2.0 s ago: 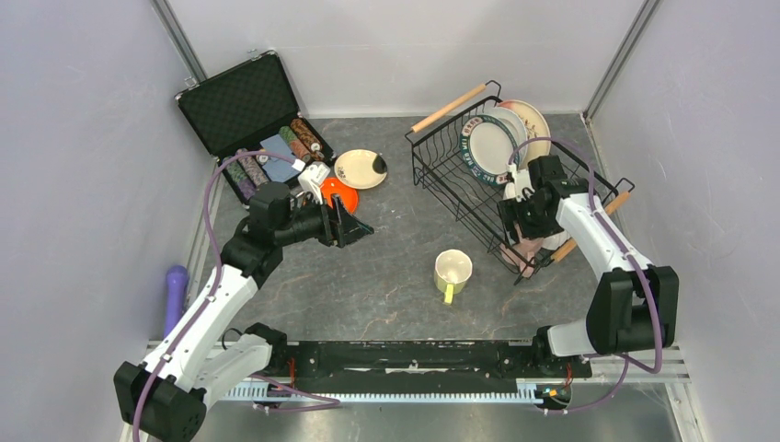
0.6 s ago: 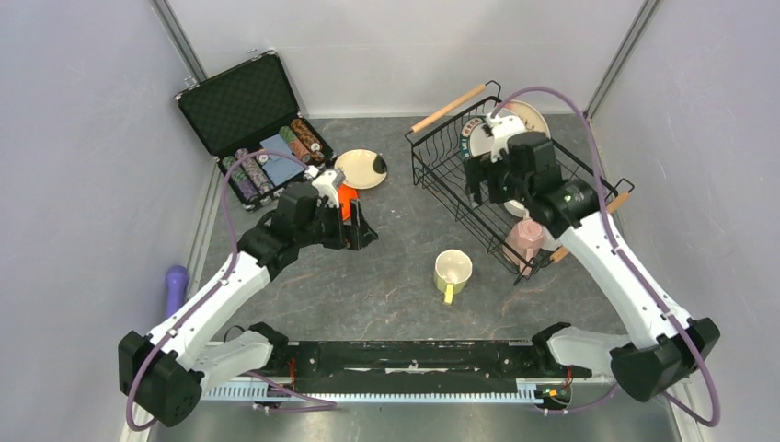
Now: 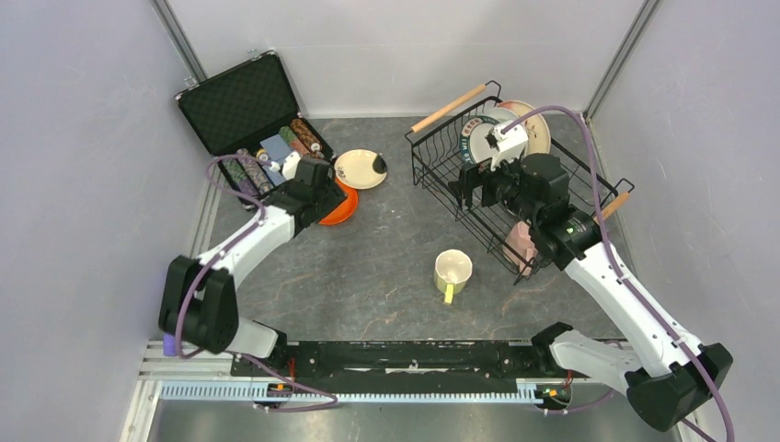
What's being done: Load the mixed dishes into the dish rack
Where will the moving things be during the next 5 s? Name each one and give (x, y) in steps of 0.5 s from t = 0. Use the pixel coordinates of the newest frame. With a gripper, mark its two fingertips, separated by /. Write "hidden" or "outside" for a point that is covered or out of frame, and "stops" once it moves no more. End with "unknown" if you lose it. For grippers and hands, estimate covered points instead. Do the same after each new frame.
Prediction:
orange plate: (333, 201) (333, 201) (333, 201) (333, 201) (333, 201) (333, 201) (338, 201) (354, 197) (370, 193) (390, 183) (454, 138)
robot's left gripper: (327, 207)/(342, 194) (331, 197)/(344, 184) (339, 193)/(349, 183) (335, 189)/(346, 177) (302, 226)/(313, 212) (314, 222)/(321, 211) (315, 219)/(315, 219) (317, 193)/(317, 193) (345, 200)/(345, 200) (345, 200)/(353, 198) (346, 204)/(355, 200)
robot's right gripper: (451, 181)/(484, 166) (449, 179)/(483, 162) (442, 178)/(474, 161) (434, 183)/(463, 166) (408, 196)/(433, 179) (408, 194)/(433, 176) (408, 196)/(432, 178) (401, 196)/(421, 182) (389, 192)/(399, 186) (406, 179)/(406, 179) (483, 127)/(483, 127)

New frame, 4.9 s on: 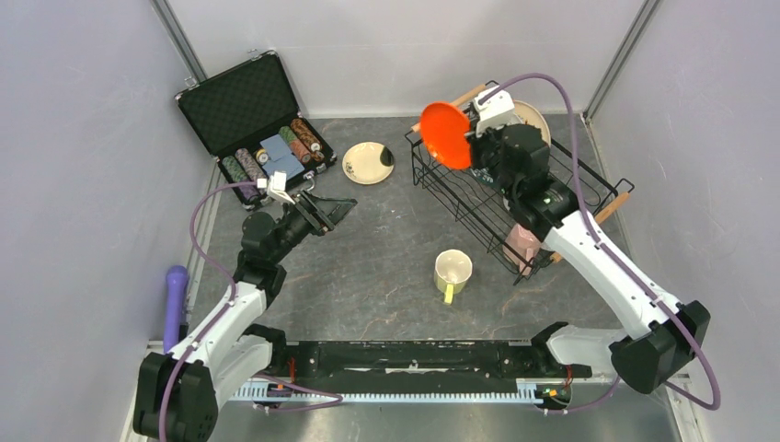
orange plate: (447, 136) (488, 149) (482, 158) (479, 165) stops
robot's left gripper: (346, 203)/(355, 200) (348, 210)/(358, 205) (358, 212)/(364, 206) (361, 215)/(366, 207) (350, 212)/(359, 199) (347, 203)/(358, 186) (349, 194)/(359, 178) (354, 183)/(361, 170) (355, 181)/(355, 181) (330, 175)/(330, 175) (343, 177)/(343, 177)
robot's right gripper: (471, 131)/(471, 131) (506, 141)/(506, 141) (495, 148)/(495, 148) (487, 157)/(503, 146) (479, 135)/(503, 119) (469, 118)/(495, 102) (473, 119)/(501, 103) (479, 124)/(507, 108) (482, 123)/(511, 107) (434, 142)/(453, 130) (410, 156)/(425, 146)

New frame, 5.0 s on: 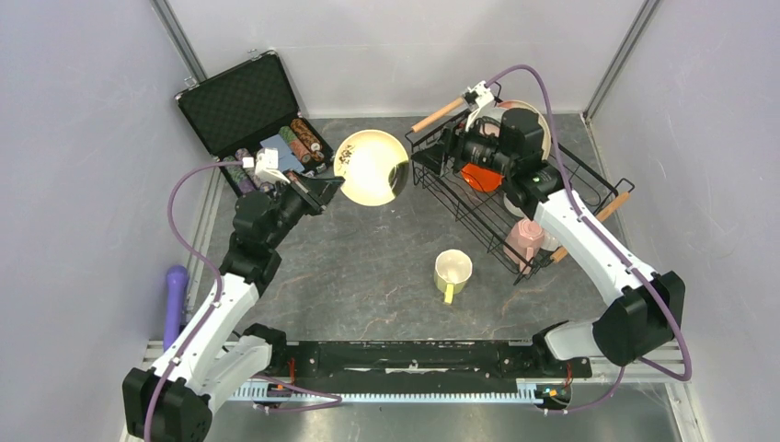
small cream plate with dark patch: (372, 167) (380, 171) (432, 134) (471, 148) (481, 163) (481, 169) (480, 171) stops
robot's left gripper: (342, 177)/(342, 177) (348, 180)/(349, 180) (341, 183)/(352, 181) (338, 188)/(350, 187) (342, 191)/(354, 189) (345, 191)/(358, 189) (353, 197)/(366, 194) (372, 219)/(388, 217) (407, 250)/(426, 253) (426, 257)/(444, 260) (432, 267)/(433, 268)
robot's right gripper: (412, 156)/(426, 145) (409, 157)/(409, 157) (459, 123)/(459, 123) (498, 135)/(498, 135) (501, 159)/(501, 159) (494, 156)/(494, 156) (490, 158)/(490, 158) (484, 162)/(495, 154) (476, 145)/(500, 132) (489, 161)/(517, 149) (487, 172)/(514, 159)

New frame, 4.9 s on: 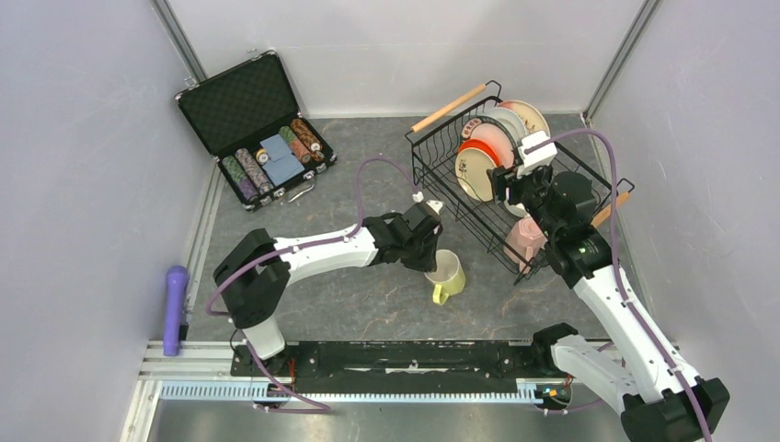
yellow mug: (445, 275) (424, 244) (403, 214) (400, 216) (401, 219) (406, 213) (430, 187) (463, 158) (481, 183) (493, 203) (494, 209)
robot's left gripper: (433, 268)/(434, 268) (391, 241)/(393, 241) (391, 201)/(391, 201) (393, 206)/(393, 206) (394, 209)/(394, 209) (393, 207)/(394, 208) (364, 196)/(369, 195) (356, 208)/(362, 209) (343, 215)/(353, 217) stops
robot's right gripper: (488, 169)/(516, 157) (455, 192)/(481, 170) (435, 216)/(438, 201) (418, 226)/(412, 213) (404, 222)/(397, 213) (400, 224)/(396, 217) (423, 199)/(427, 195) (468, 149)/(495, 145) (484, 184)/(514, 176) (483, 203)/(511, 194) (482, 211)/(509, 201)

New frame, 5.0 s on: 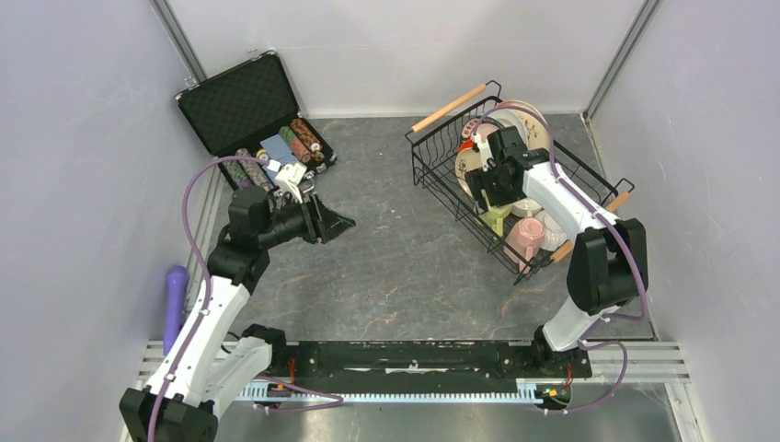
orange plate: (480, 165) (480, 165) (480, 165) (480, 165) (480, 165) (480, 165) (472, 162) (449, 156) (431, 150) stops
small cream plate with dark patch: (477, 173) (477, 173) (476, 172) (475, 172) (475, 172) (475, 172) (467, 168) (442, 162) (425, 155) stops
yellow mug: (494, 209) (494, 209) (494, 209) (494, 209) (494, 209) (494, 209) (485, 204) (462, 196) (445, 188) stops
black wire dish rack: (517, 182) (517, 182) (517, 182) (517, 182) (517, 182) (517, 182) (507, 179) (482, 172) (462, 164) stops
pink mug: (524, 243) (524, 243) (524, 243) (524, 243) (524, 243) (524, 243) (515, 237) (491, 227) (473, 219) stops
white ribbed cup: (552, 230) (552, 230) (552, 230) (552, 230) (552, 230) (552, 230) (543, 224) (519, 213) (502, 205) stops
cream round cup: (525, 195) (525, 195) (525, 195) (525, 195) (525, 195) (525, 195) (517, 191) (494, 182) (477, 175) stops
large cream plate: (522, 137) (522, 137) (522, 137) (522, 137) (522, 137) (522, 137) (512, 134) (486, 127) (467, 121) stops
pale grey plate: (502, 142) (502, 142) (502, 142) (502, 142) (502, 142) (502, 142) (493, 138) (467, 132) (448, 126) stops
green-rimmed plate: (490, 149) (490, 149) (490, 149) (490, 149) (490, 149) (490, 149) (481, 146) (456, 140) (438, 134) stops
robot's left gripper: (343, 218)/(354, 221) (344, 219)/(355, 222) (344, 219)/(355, 222) (345, 208)/(367, 209) (382, 164)/(407, 161) (394, 133)/(417, 130) (411, 137)/(415, 136) (377, 134)/(381, 132) (357, 125)/(369, 120) (335, 120)/(358, 109) (297, 195)/(324, 185)
robot's right gripper: (482, 211)/(509, 201) (480, 209)/(510, 198) (480, 191)/(512, 179) (537, 161)/(581, 161) (567, 204)/(608, 223) (550, 222)/(583, 242) (549, 232)/(568, 244) (514, 221)/(532, 229) (487, 201)/(519, 211) (538, 182)/(577, 196) (544, 236)/(580, 251)

